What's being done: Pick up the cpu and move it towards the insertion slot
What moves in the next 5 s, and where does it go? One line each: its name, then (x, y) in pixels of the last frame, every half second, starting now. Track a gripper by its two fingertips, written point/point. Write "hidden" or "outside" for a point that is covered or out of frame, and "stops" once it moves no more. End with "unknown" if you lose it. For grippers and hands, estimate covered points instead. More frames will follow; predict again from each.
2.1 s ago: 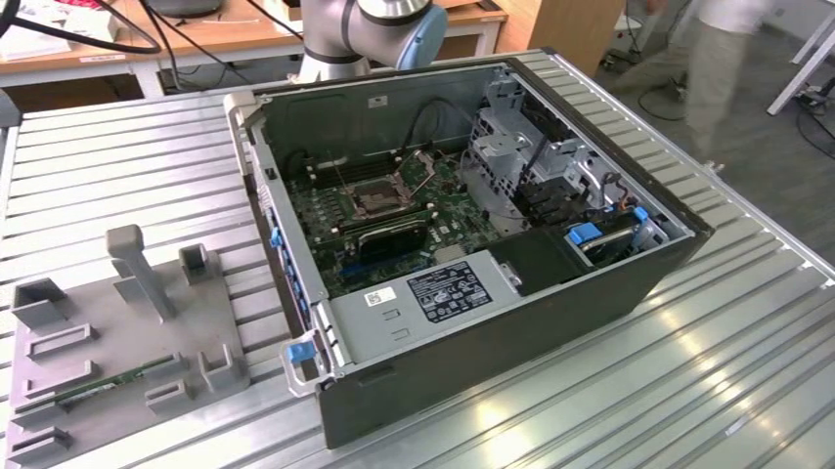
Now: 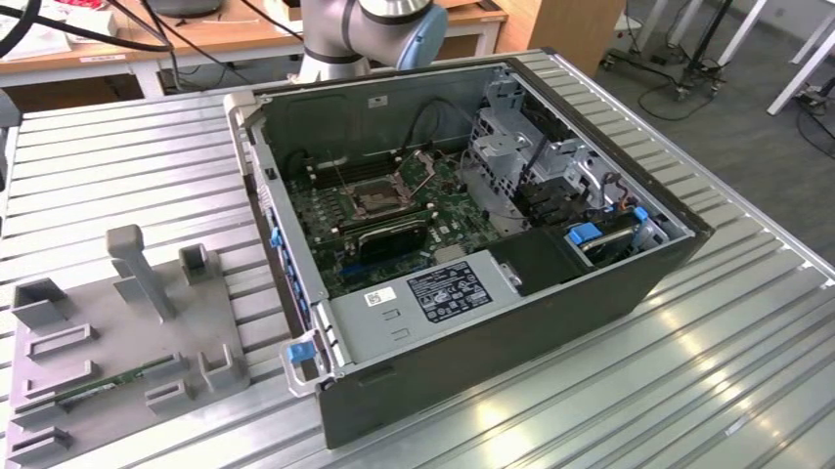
square silver CPU: hidden hidden hidden hidden hidden hidden (0, 233) (1, 232) (3, 229) (10, 227) (16, 225)
gripper: (72, 203)/(20, 204) (74, 203)/(21, 204) (74, 203)/(21, 204) (77, 203)/(24, 204) (83, 203)/(30, 204) (89, 202)/(37, 204) (96, 202)/(44, 203) (104, 202)/(52, 203) (111, 202)/(59, 203) (117, 202)/(65, 203) (122, 201)/(71, 203)

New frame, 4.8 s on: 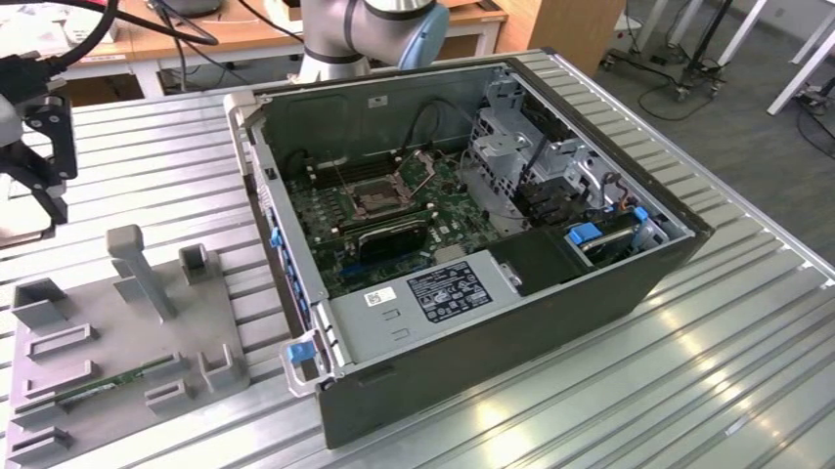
square silver CPU: (14, 225) (20, 223) (26, 222) (27, 221) (26, 220) (26, 219) (25, 218) (28, 217) (33, 216) (37, 214) (42, 213)
gripper: (120, 202)/(69, 203) (126, 201)/(75, 203) (130, 201)/(79, 202) (131, 201)/(80, 202) (130, 200)/(79, 201) (129, 197)/(77, 198) (128, 196)/(77, 197) (130, 196)/(78, 197) (133, 196)/(82, 197) (138, 196)/(86, 197) (142, 196)/(91, 197)

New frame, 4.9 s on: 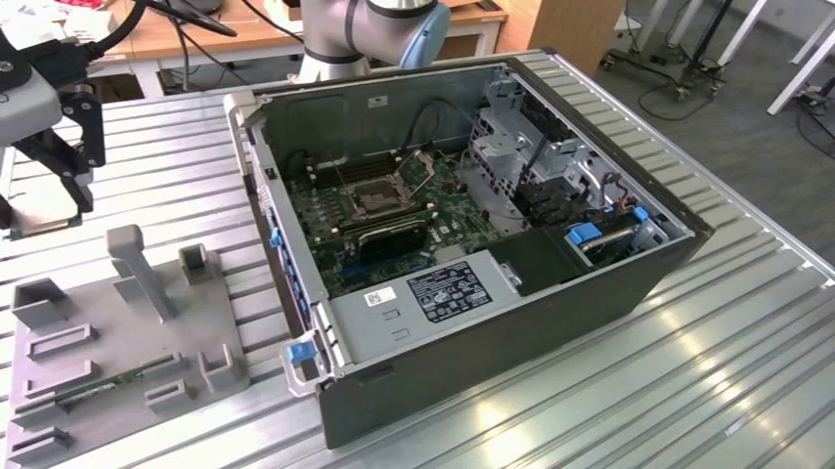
square silver CPU: (40, 214) (48, 211) (57, 209) (67, 207) (77, 204) (88, 202) (99, 199) (111, 197) (122, 194) (134, 191) (145, 189)
gripper: (141, 196)/(90, 197) (146, 196)/(94, 197) (151, 196)/(100, 197) (158, 195)/(107, 197) (166, 195)/(115, 196) (175, 195)/(124, 196) (183, 195)/(133, 196) (191, 195)/(141, 196) (199, 194)/(150, 196) (208, 194)/(158, 195) (217, 194)/(167, 195)

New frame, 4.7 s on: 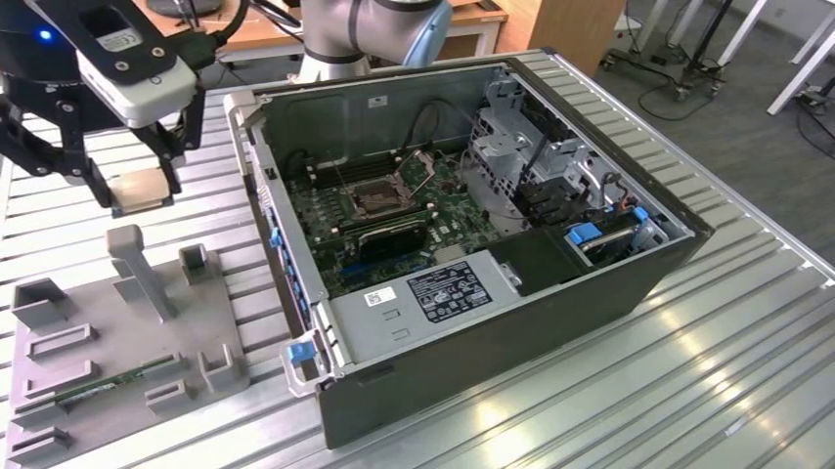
square silver CPU: (138, 190) (149, 188) (160, 187) (169, 185) (178, 183) (187, 180) (195, 179) (203, 177) (211, 176) (219, 175) (227, 173)
gripper: (211, 194)/(162, 195) (220, 194)/(171, 195) (229, 194)/(180, 195) (237, 193)/(189, 195) (244, 193)/(196, 194) (252, 193)/(203, 194) (260, 193)/(211, 194) (266, 193)/(218, 194) (273, 193)/(225, 194) (280, 192)/(232, 193) (287, 192)/(240, 193)

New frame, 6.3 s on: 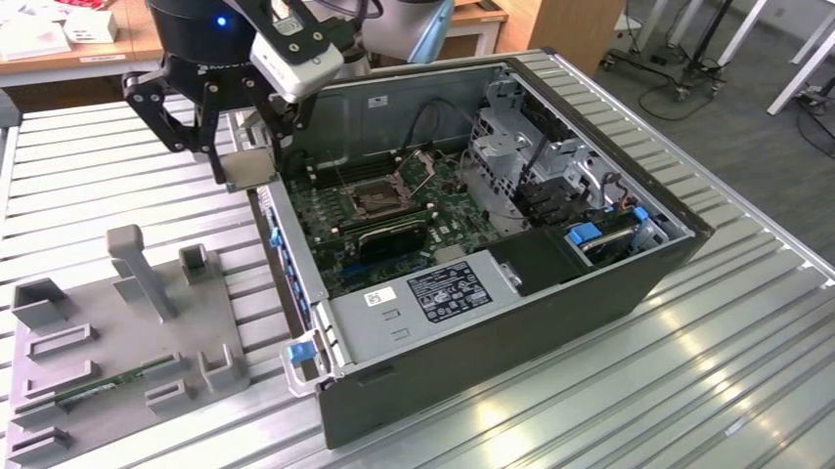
square silver CPU: (248, 169) (253, 168) (257, 167) (259, 167) (263, 166) (269, 165) (275, 163) (283, 162) (290, 161) (296, 159) (298, 159)
gripper: (305, 192)/(258, 193) (312, 191)/(265, 193) (316, 191)/(269, 193) (317, 191)/(270, 193) (319, 191)/(273, 192) (324, 191)/(278, 192) (330, 191)/(284, 192) (337, 191)/(291, 192) (344, 191)/(298, 192) (350, 190)/(304, 192) (353, 190)/(307, 192)

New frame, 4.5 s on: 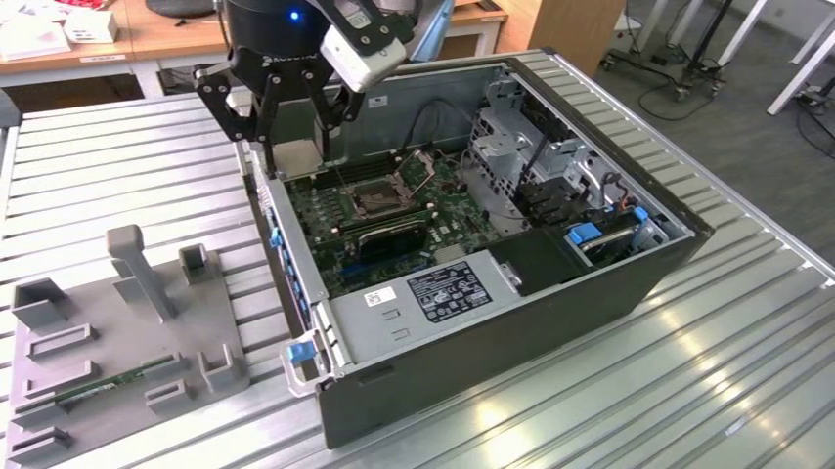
square silver CPU: (296, 159) (298, 159) (300, 158) (305, 157) (309, 156) (312, 156) (316, 155) (320, 154) (324, 154) stops
gripper: (350, 190)/(304, 192) (353, 190)/(307, 192) (354, 190)/(308, 191) (357, 190)/(311, 191) (361, 190)/(315, 191) (366, 190)/(320, 191) (370, 190)/(325, 191) (375, 190)/(329, 191) (378, 190)/(333, 191) stops

